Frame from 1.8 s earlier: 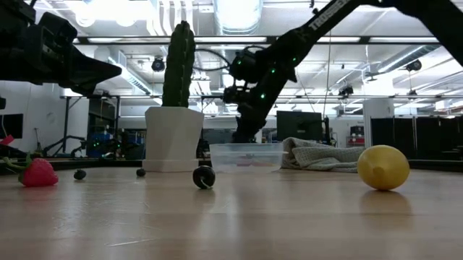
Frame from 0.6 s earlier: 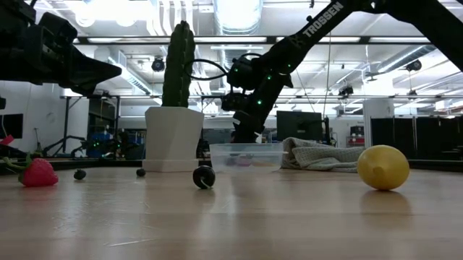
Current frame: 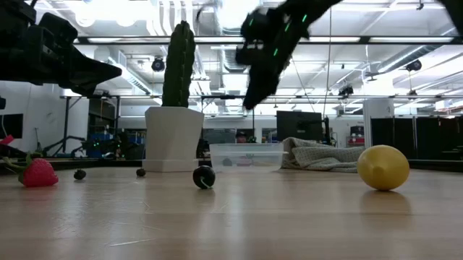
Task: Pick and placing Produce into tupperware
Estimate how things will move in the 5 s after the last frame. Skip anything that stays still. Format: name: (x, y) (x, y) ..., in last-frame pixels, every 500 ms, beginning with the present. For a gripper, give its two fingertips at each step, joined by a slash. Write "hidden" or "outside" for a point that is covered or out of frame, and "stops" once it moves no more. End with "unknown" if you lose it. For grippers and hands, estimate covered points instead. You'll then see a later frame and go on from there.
yellow lemon: (383, 168) (383, 168) (383, 168) (383, 168) (383, 168) (383, 168) (384, 168) (381, 168) (381, 168) (373, 165) (310, 132)
robot's right gripper: (246, 102)/(248, 106) outside outside (413, 83)/(365, 89) (416, 116)/(365, 117) (413, 153)/(358, 148) (417, 173)/(361, 165) (402, 177)/(352, 168) (400, 182)/(357, 174) (391, 181)/(356, 173) (311, 143)/(294, 136)

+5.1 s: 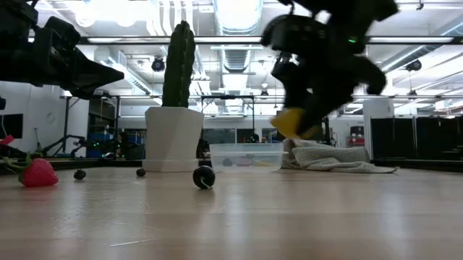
yellow lemon: (295, 123) (274, 131) (254, 139) (238, 147) (240, 155) (238, 158) (238, 160) (238, 160) (236, 160) (230, 160) (223, 160)
robot's right gripper: (294, 130)/(282, 124) (250, 97)/(249, 97) (237, 135)/(237, 135) (235, 150)/(235, 150) (238, 153)/(238, 154) (239, 155)/(239, 155) (237, 128)/(238, 131) (251, 30)/(247, 44) outside/(241, 13) (205, 24)/(207, 49) (202, 128)/(207, 133)

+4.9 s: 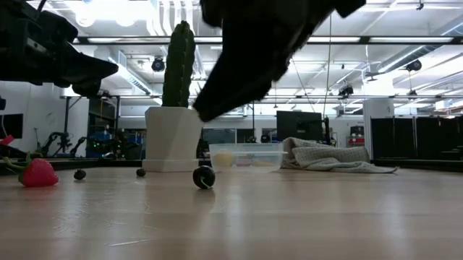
dark cherry with stem: (204, 177) (204, 177) (200, 177) (202, 177) (204, 178) (205, 178) (205, 178) (105, 177) (84, 177) stops
robot's left gripper: (114, 72)/(114, 72) (114, 72)/(114, 72) (114, 72)/(114, 72) (114, 72)/(114, 72) (115, 74)/(115, 74) (115, 76)/(115, 76) (115, 76)/(115, 76) (115, 76)/(115, 76) (115, 76)/(115, 76) (111, 49)/(111, 49) (111, 35)/(111, 35)
robot's right gripper: (202, 110)/(207, 118) (203, 159)/(209, 158) (206, 174)/(212, 171) (205, 172)/(211, 169) (205, 172)/(209, 168) (205, 172)/(209, 169) (207, 171)/(209, 170) (210, 174)/(210, 173) (210, 174)/(211, 174) (215, 100)/(215, 101) (326, 16)/(325, 18)

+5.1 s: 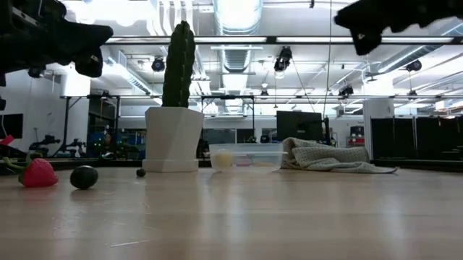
robot's left gripper: (111, 35)/(111, 35) (120, 33)/(117, 30) (142, 68)/(134, 61) (123, 73)/(113, 64) (107, 97)/(96, 88) (92, 118)/(82, 110) (95, 119)/(87, 110) (87, 131)/(80, 124) (56, 144)/(48, 141) (21, 144)/(15, 142) (22, 152)/(17, 151)
robot's right gripper: (338, 18)/(336, 20) (345, 31)/(343, 33) (343, 31)/(341, 33) (343, 31)/(341, 33) (343, 32)/(341, 33) (346, 43)/(344, 45) (347, 48)/(345, 50) (347, 48)/(345, 50) (348, 51)/(346, 53) (349, 53)/(347, 54) (350, 56)/(348, 58)

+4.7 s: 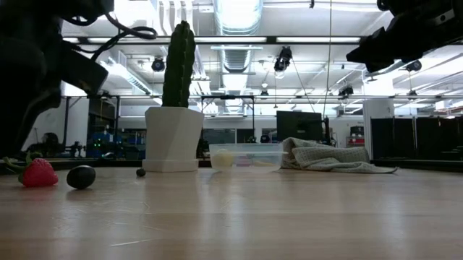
red strawberry: (38, 173) (38, 173) (38, 173) (38, 173) (38, 172) (38, 170) (72, 154) (165, 121) (238, 117) (251, 134) (248, 140)
robot's left gripper: (15, 150)/(9, 148) (24, 153)/(18, 152) (18, 164)/(11, 163) (19, 167)/(12, 167) (22, 167)/(16, 167) (16, 167)/(16, 167) (38, 155)/(38, 155) (170, 107)/(170, 107) (236, 119)/(236, 119) (241, 133)/(241, 133) (239, 136)/(239, 136)

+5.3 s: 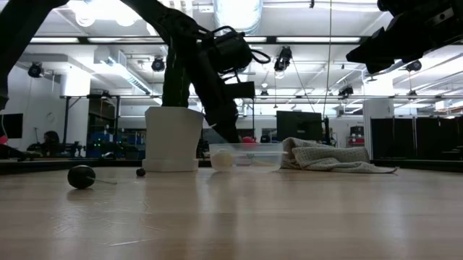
red strawberry: (247, 144) (245, 146) (248, 157) (250, 160) stops
robot's left gripper: (239, 143)/(239, 143) (239, 145)/(239, 145) (239, 146)/(239, 146) (241, 131)/(242, 132) (199, 60)/(198, 59) (122, 60)/(122, 55) outside outside outside outside outside
robot's right gripper: (350, 57)/(348, 58) (350, 57)/(348, 58) (350, 57)/(348, 58) (350, 58)/(348, 59) (349, 56)/(348, 58) (353, 54)/(351, 56) (358, 59)/(355, 61) stops

